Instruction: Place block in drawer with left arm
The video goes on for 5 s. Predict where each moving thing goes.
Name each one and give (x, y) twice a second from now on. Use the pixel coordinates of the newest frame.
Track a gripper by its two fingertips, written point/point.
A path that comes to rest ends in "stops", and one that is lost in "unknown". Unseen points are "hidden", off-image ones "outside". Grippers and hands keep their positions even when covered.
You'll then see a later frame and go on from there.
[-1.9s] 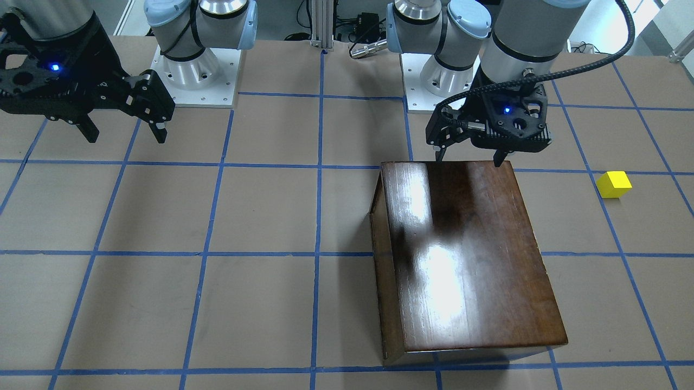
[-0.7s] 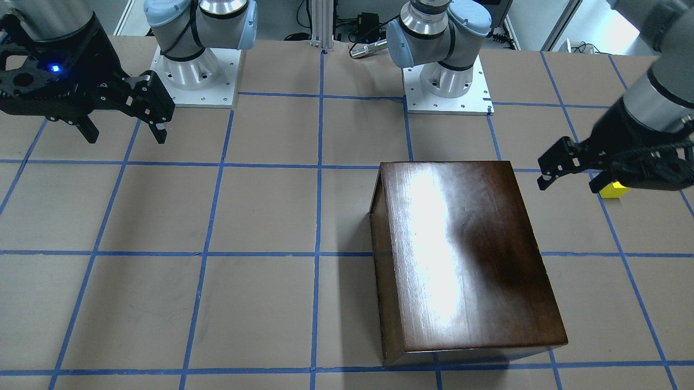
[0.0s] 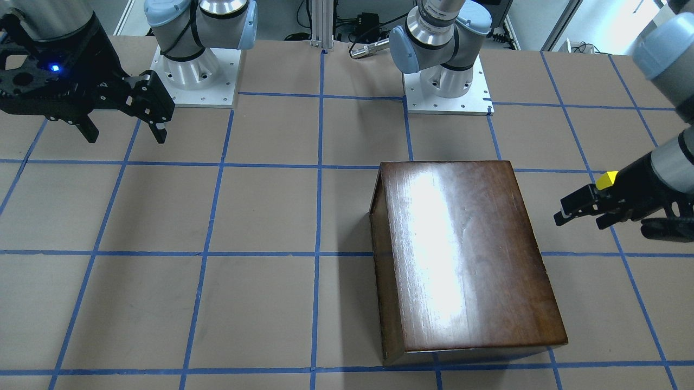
wooden drawer with pale interior: hidden hidden hidden hidden hidden hidden (474, 258) (478, 258) (484, 258) (500, 257) (515, 256)
robot's left gripper: (590, 232)/(553, 228) (576, 248)/(542, 244) (568, 251)/(536, 247) (559, 254)/(528, 250) (555, 256)/(524, 252) (552, 257)/(522, 253) (557, 260)/(526, 255) (566, 257)/(534, 254) (578, 254)/(546, 251) (590, 251)/(558, 250) (600, 246)/(569, 247)

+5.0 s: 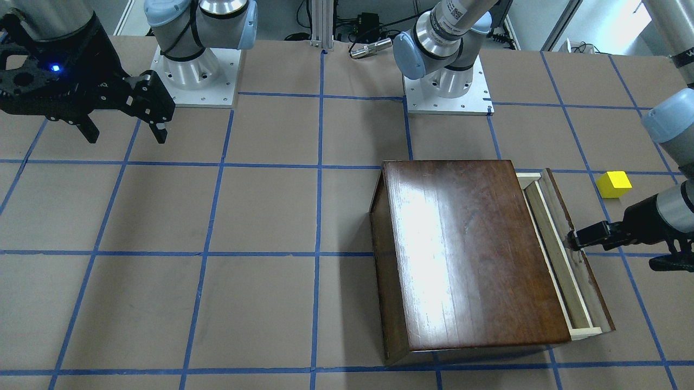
wooden drawer with pale interior: (516, 256) (526, 254) (533, 253) stops
robot's left gripper: (601, 246)/(570, 246) (611, 241)/(580, 243) (616, 238)/(586, 240) (620, 236)/(589, 239) (627, 237)/(596, 239) (654, 225)/(619, 224) (675, 210)/(638, 190) (657, 194)/(631, 164) (641, 191)/(621, 162) (631, 189)/(616, 160) (624, 192)/(610, 164)

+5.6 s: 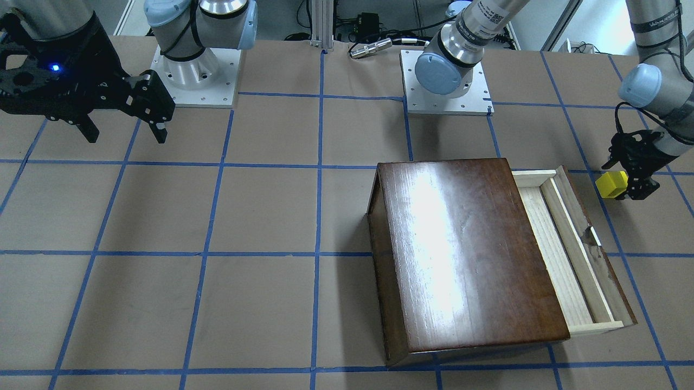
yellow block: (614, 184) (614, 184) (613, 184) (613, 184) (611, 183) (611, 182) (614, 181) (633, 177) (637, 184) (626, 199) (598, 212)
robot's left gripper: (617, 198)/(604, 170) (616, 199)/(604, 171) (617, 200)/(605, 171) (616, 201)/(603, 172) (615, 199)/(603, 173) (611, 195)/(603, 179) (618, 193)/(610, 177) (640, 191)/(630, 174) (666, 195)/(654, 174) (625, 218)/(613, 193) (581, 234)/(570, 209)

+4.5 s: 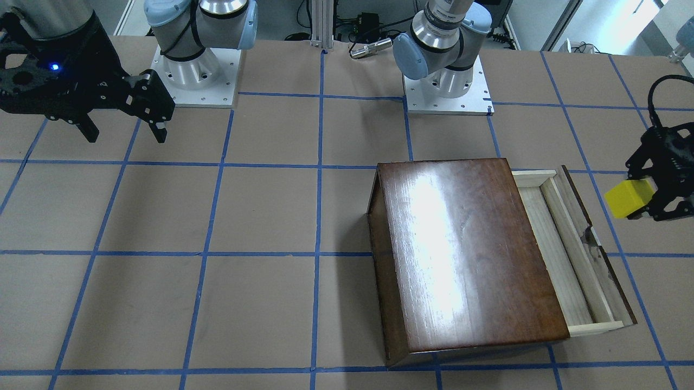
yellow block: (629, 198) (600, 211) (571, 224) (558, 229) (552, 232) stops
robot's left gripper: (630, 216)/(618, 192) (583, 233)/(572, 208) (566, 242)/(556, 218) (560, 248)/(551, 224) (549, 249)/(541, 225) (545, 248)/(537, 225) (549, 249)/(540, 225) (557, 255)/(542, 214) (567, 231)/(545, 191) (556, 195)/(521, 158) (507, 172)/(464, 142)

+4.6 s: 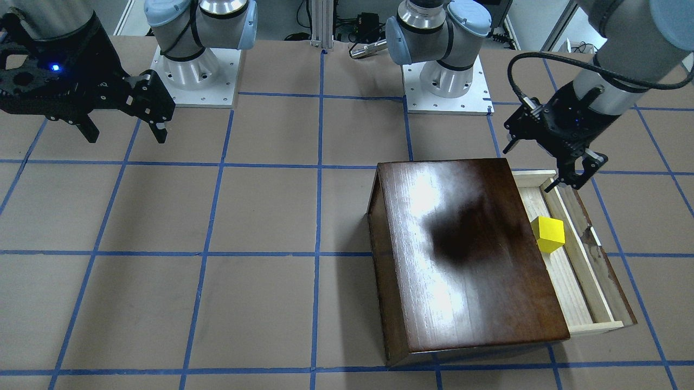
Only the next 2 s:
robot's left gripper: (547, 190)/(510, 154) (501, 169)/(457, 142) (481, 152)/(431, 140) (481, 138)/(430, 133) (481, 138)/(430, 134)

